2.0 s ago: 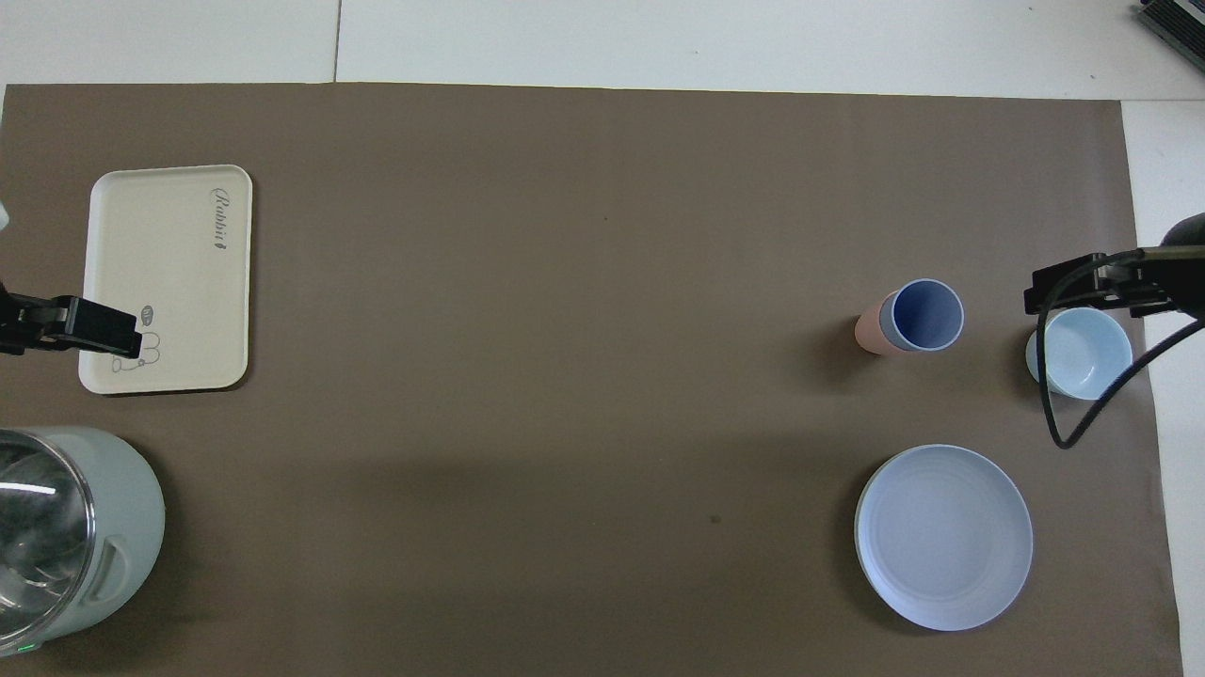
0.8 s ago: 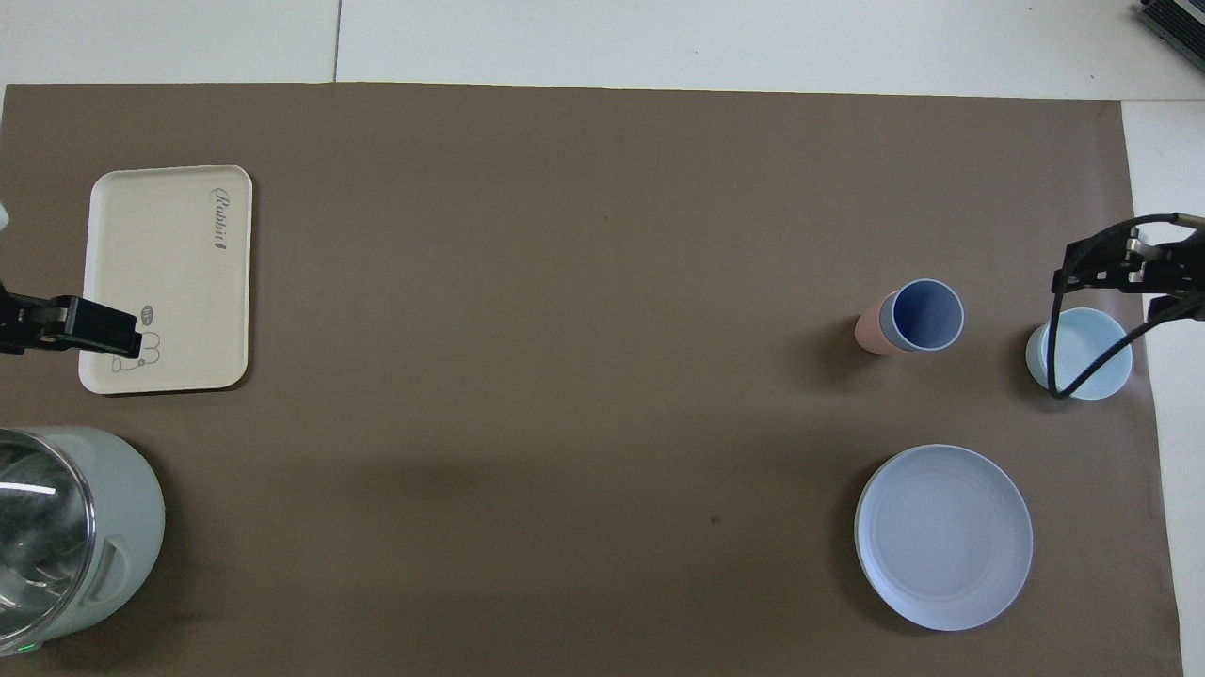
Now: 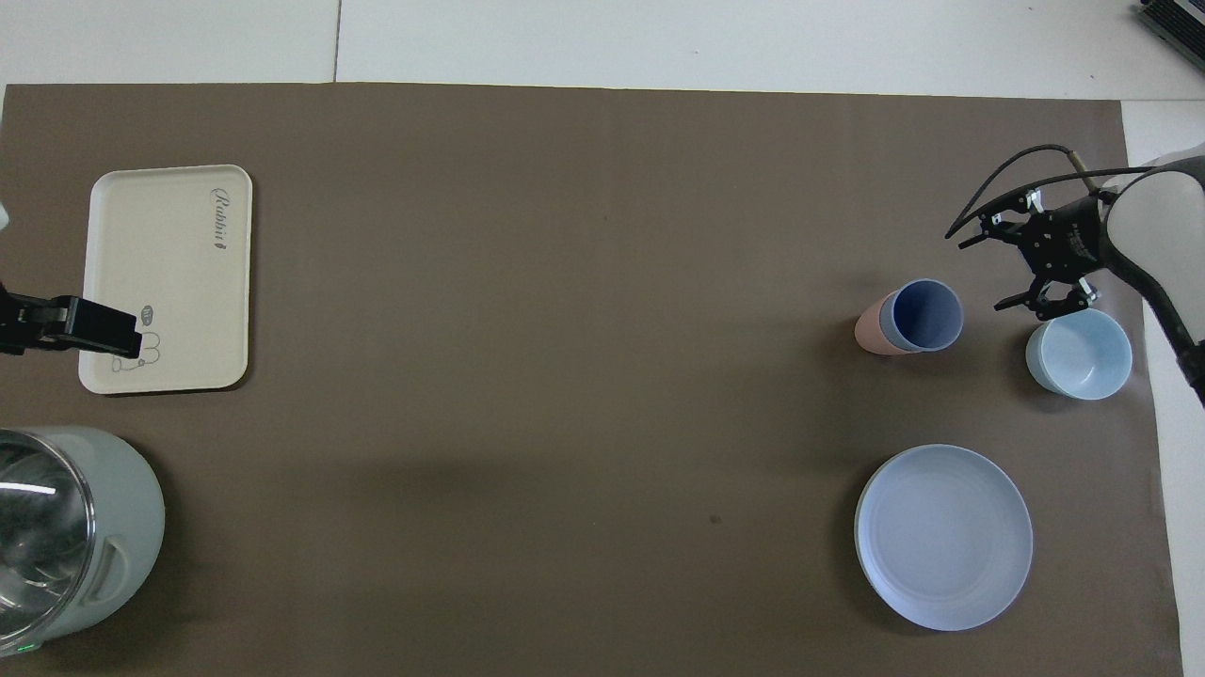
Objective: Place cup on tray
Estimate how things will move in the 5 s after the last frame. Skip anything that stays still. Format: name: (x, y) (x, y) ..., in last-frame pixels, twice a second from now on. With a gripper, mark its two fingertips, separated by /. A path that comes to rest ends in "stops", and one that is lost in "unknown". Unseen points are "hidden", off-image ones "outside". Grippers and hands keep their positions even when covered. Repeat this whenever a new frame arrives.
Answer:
blue cup: (913, 318) (913, 318) (909, 318) (884, 314) (842, 305) (743, 300) (641, 326) (593, 320) (576, 315) (577, 313) (578, 304)
pink cup: (894, 323) (894, 323) (891, 323) (875, 320) (847, 311) (755, 307) (664, 332) (621, 326) (606, 322) stops
robot's left gripper: (127, 343)/(23, 342) (127, 343)/(23, 342) (127, 343)/(23, 342) (127, 343)/(23, 342) (127, 343)/(23, 342) (127, 343)/(23, 342) (127, 343)/(23, 342) (145, 326)/(43, 335) (398, 257)/(329, 307) (523, 284)/(464, 336) (544, 306)/(528, 320)
robot's right gripper: (1000, 301)/(966, 245) (954, 321)/(927, 267) (902, 346)/(877, 291) (869, 354)/(849, 297) (821, 344)/(805, 292) (755, 346)/(739, 288) (668, 366)/(649, 306) (616, 360)/(602, 297) stops

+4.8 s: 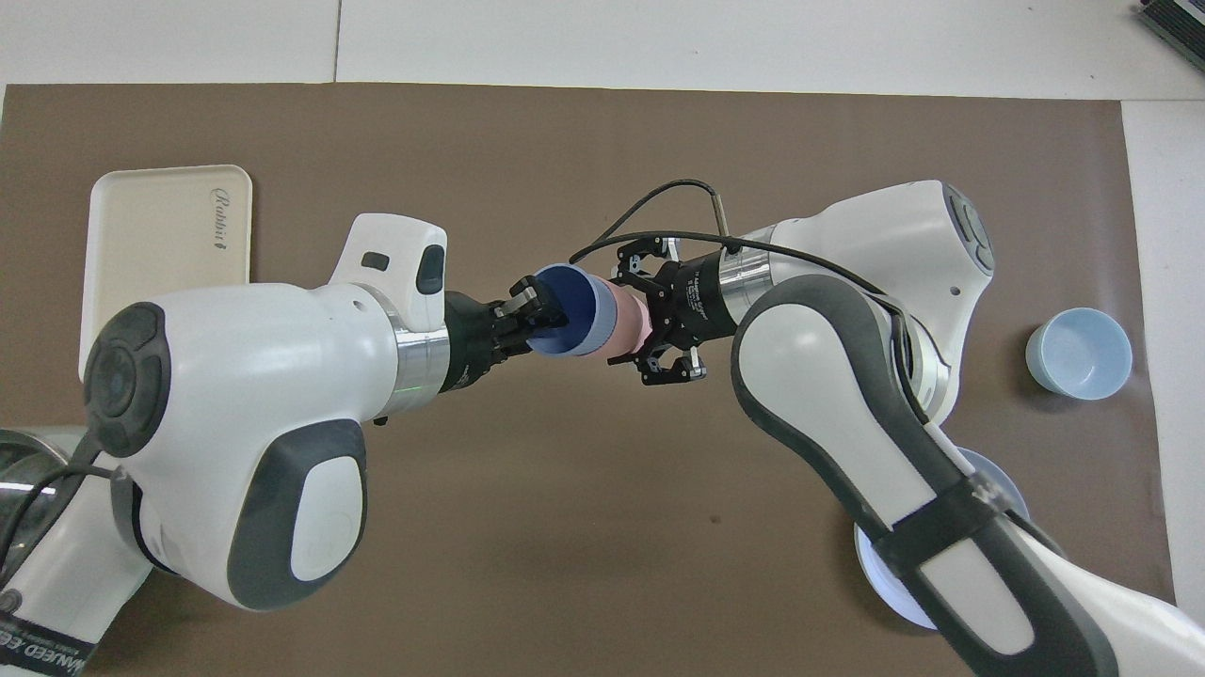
blue cup: (578, 312) (578, 291) (416, 264) (269, 250) (175, 259) (141, 278) stops
pink cup: (606, 320) (613, 306) (684, 263) (763, 238) (836, 260) (877, 305) (872, 317) (873, 310) stops
robot's left gripper: (553, 300)/(514, 333) (538, 302)/(534, 305) (373, 255)/(370, 259) (201, 265)/(197, 268) (96, 261)/(93, 263) (111, 278)/(107, 279) (109, 260)/(65, 266) (143, 278)/(60, 272) (207, 308)/(118, 298) (166, 311)/(67, 301) (163, 335)/(65, 325)
robot's right gripper: (612, 356)/(599, 292) (616, 346)/(607, 281) (667, 308)/(663, 241) (781, 285)/(781, 220) (827, 316)/(826, 258) (850, 336)/(850, 281) (843, 347)/(842, 294) (851, 349)/(853, 283) (891, 330)/(893, 264) (972, 322)/(951, 261) (995, 312)/(938, 269)

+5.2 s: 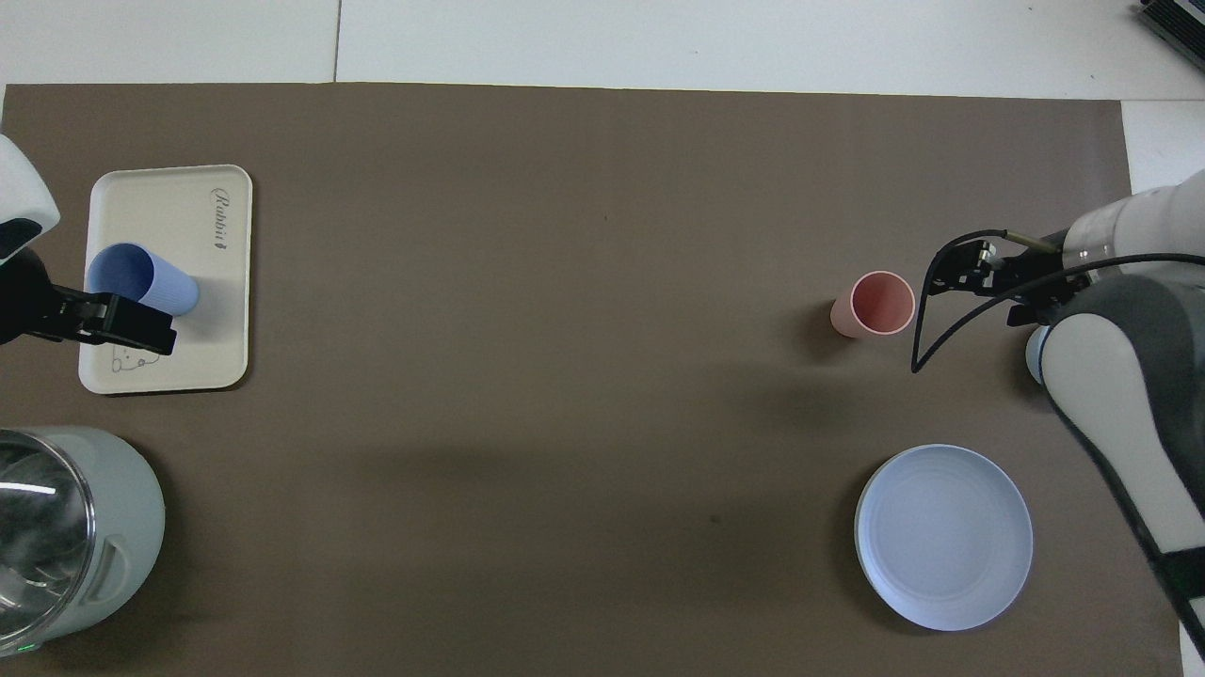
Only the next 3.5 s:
robot's left gripper: (161, 339)/(62, 329) (131, 339)/(32, 335) stops
robot's right gripper: (1007, 315)/(932, 285) (1050, 306)/(958, 284) (1038, 321)/(942, 307) (1077, 291)/(975, 285) (1099, 291)/(992, 291) (1104, 302)/(998, 302) (1099, 320)/(992, 315) (1110, 327)/(1003, 317)

